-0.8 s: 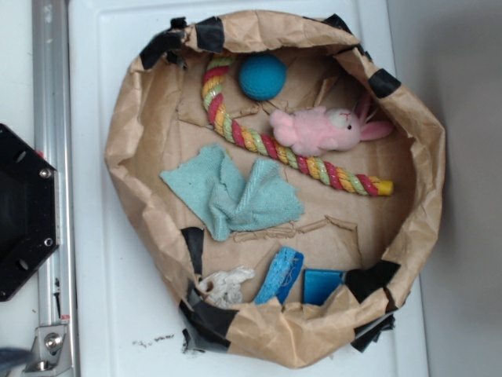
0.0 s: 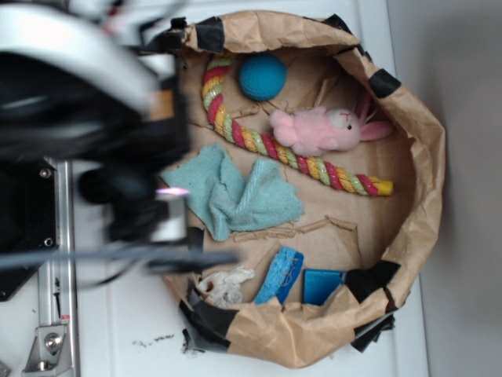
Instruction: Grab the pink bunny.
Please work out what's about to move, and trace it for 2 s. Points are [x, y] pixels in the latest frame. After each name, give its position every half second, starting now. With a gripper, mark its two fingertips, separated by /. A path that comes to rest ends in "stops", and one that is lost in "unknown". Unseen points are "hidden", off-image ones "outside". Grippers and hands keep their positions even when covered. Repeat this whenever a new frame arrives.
pink plush bunny: [325, 130] [325, 128] [325, 126] [331, 103] hidden
robot's right gripper: [164, 107]/[167, 204] [298, 108]/[304, 180] [323, 108]/[316, 167] [335, 95]/[327, 143] [298, 114]/[297, 175]

